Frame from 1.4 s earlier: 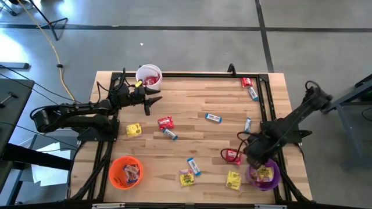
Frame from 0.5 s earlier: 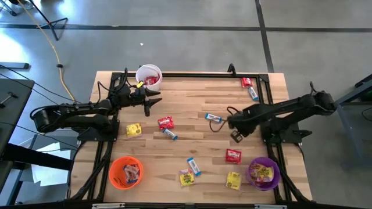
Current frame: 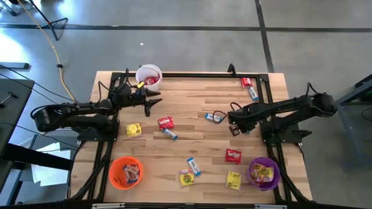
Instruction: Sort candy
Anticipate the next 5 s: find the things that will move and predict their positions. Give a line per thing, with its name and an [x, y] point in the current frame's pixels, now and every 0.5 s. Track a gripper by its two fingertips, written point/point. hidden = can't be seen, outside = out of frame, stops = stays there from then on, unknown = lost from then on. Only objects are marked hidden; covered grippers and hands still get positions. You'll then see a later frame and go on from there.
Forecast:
blue and white candy bar: [248, 125] hidden hidden hidden [198, 108] [197, 112] [194, 118] [192, 124] [193, 125] [190, 125] hidden
robot's left gripper: [161, 94]/[162, 99] [161, 96]/[162, 100] [161, 96]/[162, 100] [161, 95]/[162, 100] [163, 103]/[164, 108] [175, 109]/[175, 115] [187, 115]/[185, 123] [188, 121]/[187, 126] [187, 123]/[187, 124] [184, 123]/[184, 123] [157, 137]/[157, 137]
robot's right gripper: [243, 130]/[244, 129] [243, 128]/[249, 128] [245, 131]/[252, 131] [243, 122]/[243, 122] [212, 110]/[212, 110] [200, 119]/[200, 119] [200, 126]/[200, 126] [200, 126]/[200, 126] [200, 126]/[200, 125] [203, 126]/[203, 119] [205, 120]/[205, 119]

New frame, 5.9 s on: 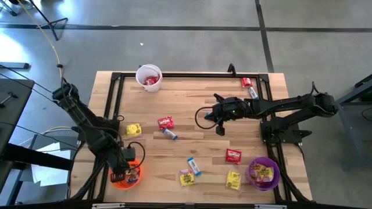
red candy packet: [166, 122] [166, 122] [166, 122] [166, 122] [166, 122] [166, 122] [169, 119] [165, 102] [152, 75] [151, 78] [151, 80]
robot's left gripper: [124, 167]/[124, 167] [119, 168]/[119, 172] [128, 164]/[127, 168] [165, 135]/[165, 135] [164, 122]/[164, 124] [163, 122]/[162, 129] [163, 123]/[163, 125] [164, 101]/[164, 101] [146, 76]/[146, 76] [147, 73]/[148, 74] [152, 73]/[154, 77]
robot's right gripper: [205, 118]/[205, 118] [205, 118]/[205, 118] [206, 118]/[206, 118] [215, 123]/[215, 123] [218, 124]/[218, 124] [217, 121]/[217, 121] stops

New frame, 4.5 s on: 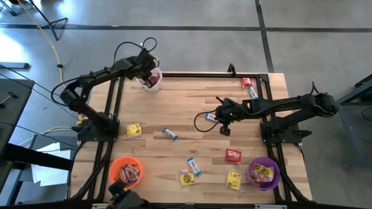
blue and white candy bar: [213, 118] [213, 118] [214, 118] [209, 118] [204, 117] [199, 118] [196, 118] [196, 117] [196, 117] [193, 122] [192, 124]
robot's left gripper: [147, 73]/[148, 74] [152, 73]/[154, 77] [164, 90]/[165, 94] [170, 104]/[171, 108] [174, 111]/[175, 114] [185, 112]/[187, 117] [190, 113]/[192, 117] [191, 114]/[192, 118] [190, 114]/[192, 118] [191, 113]/[192, 117] [186, 122]/[187, 128]
robot's right gripper: [215, 119]/[215, 119] [214, 120]/[214, 120] [217, 123]/[221, 115] [219, 121]/[220, 119] [211, 121]/[212, 120] [202, 120]/[202, 119] [201, 119]/[201, 117] [200, 117]/[201, 116] [201, 117]/[201, 116] [200, 115]/[200, 114] [201, 121]/[202, 117]

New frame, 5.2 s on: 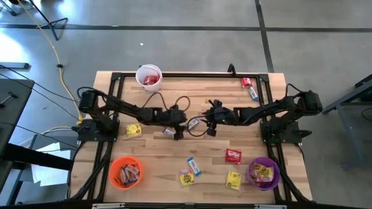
blue and white candy bar: [192, 124] [192, 124] [191, 123] [186, 126] [167, 143] [146, 158] [129, 172] stops
robot's left gripper: [187, 120]/[188, 126] [191, 121]/[192, 127] [191, 123]/[191, 125] [187, 124]/[187, 125] [164, 146]/[164, 146] [132, 167]/[132, 167] [129, 164]/[129, 166] [134, 165]/[133, 170] [155, 170]/[155, 171] [167, 153]/[167, 153] [167, 152]/[167, 152]
robot's right gripper: [201, 120]/[202, 114] [206, 119]/[208, 114] [206, 119]/[208, 114] [207, 119]/[208, 114] [206, 119]/[208, 114] [205, 122]/[206, 117] [203, 124]/[205, 119] [209, 133]/[210, 127] [222, 157]/[223, 152] [226, 178]/[227, 172] [227, 184]/[229, 173]

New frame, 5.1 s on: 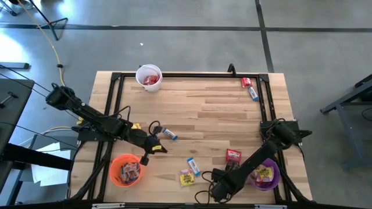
robot's left gripper: [167, 152]/[167, 152] [170, 154]/[170, 154] [172, 153]/[172, 154] [175, 147]/[175, 147] [175, 147]/[175, 147] [175, 147]/[175, 148] [176, 152]/[176, 153] [184, 157]/[184, 158] [188, 157]/[185, 162] stops
robot's right gripper: [226, 184]/[229, 174] [224, 176]/[224, 176] [241, 180]/[241, 179] [258, 168]/[258, 168] [258, 166]/[258, 166] [257, 168]/[259, 165] [247, 162]/[250, 157] [221, 150]/[221, 150] [203, 163]/[203, 163] [197, 173]/[197, 173] [196, 171]/[196, 171]

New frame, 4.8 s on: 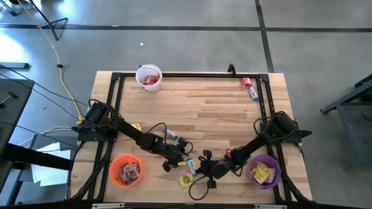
blue and white candy bar: [192, 167] [192, 166] [191, 166] [190, 166] [190, 165] [190, 165] [188, 164] [185, 163] [176, 167] [160, 168] [149, 170]
robot's left gripper: [189, 156]/[185, 161] [188, 156]/[185, 161] [188, 156]/[185, 161] [188, 156]/[185, 160] [188, 154]/[185, 157] [188, 160]/[187, 161] [186, 161]/[186, 161] [180, 159]/[180, 159] [173, 160]/[173, 160] [153, 163]/[153, 163] [127, 165]/[127, 165]
robot's right gripper: [196, 171]/[196, 171] [195, 172]/[195, 172] [196, 175]/[196, 175] [195, 171]/[195, 171] [195, 171]/[195, 171] [195, 171]/[195, 171] [195, 171]/[195, 171] [195, 174]/[194, 167] [197, 169]/[197, 161] stops

